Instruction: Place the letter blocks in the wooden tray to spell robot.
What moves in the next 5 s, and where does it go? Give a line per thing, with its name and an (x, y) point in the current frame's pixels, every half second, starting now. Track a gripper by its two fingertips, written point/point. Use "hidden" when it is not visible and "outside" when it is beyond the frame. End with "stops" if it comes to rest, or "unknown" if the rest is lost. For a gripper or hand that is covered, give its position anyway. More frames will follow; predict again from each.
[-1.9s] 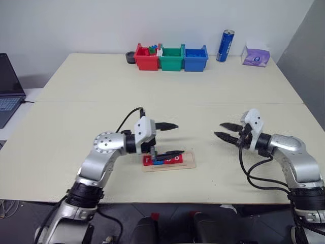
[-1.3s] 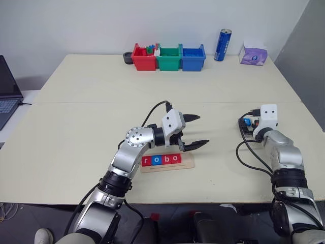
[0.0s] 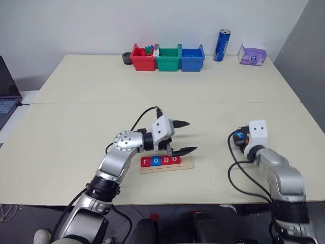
blue letter t block: (240, 136) (210, 149) (204, 152) (204, 153) (204, 154) (204, 154) (204, 154) (204, 154) (204, 156) (189, 157) (186, 158)
left gripper: (190, 124)/(197, 147) (180, 137)/(185, 163) (177, 138)/(181, 164) (175, 135)/(179, 161) (174, 134)/(178, 160) (174, 133)/(178, 159) (174, 133)/(178, 158) (174, 133)/(178, 158) (174, 133)/(178, 159) (164, 136)/(167, 162) (163, 137)/(166, 163)
right gripper: (244, 135)/(237, 139) (214, 148)/(207, 153) (209, 150)/(201, 156) (210, 149)/(201, 156) (215, 140)/(205, 150) (212, 142)/(210, 160) (207, 144)/(210, 167) (202, 143)/(205, 162) (204, 150)/(205, 161) (189, 152)/(190, 163) (185, 151)/(186, 165)

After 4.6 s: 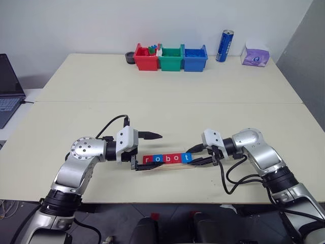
right gripper: (186, 152)/(187, 163) (185, 151)/(187, 165) (185, 148)/(187, 166) (184, 147)/(187, 166) (185, 148)/(186, 155) (186, 147)/(186, 148) (185, 147)/(185, 148) (184, 149)/(185, 150) (189, 152)/(189, 153) (194, 155)/(194, 157) (189, 155)/(190, 157)

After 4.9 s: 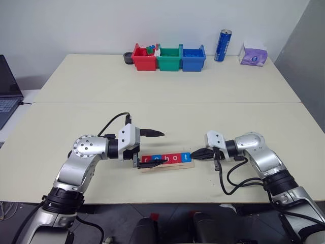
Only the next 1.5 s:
left gripper: (165, 135)/(168, 160) (165, 135)/(168, 160) (160, 139)/(164, 164) (154, 145)/(158, 170)
right gripper: (190, 155)/(190, 157) (187, 155)/(188, 157) (190, 159)/(190, 161) (193, 165)/(194, 166)

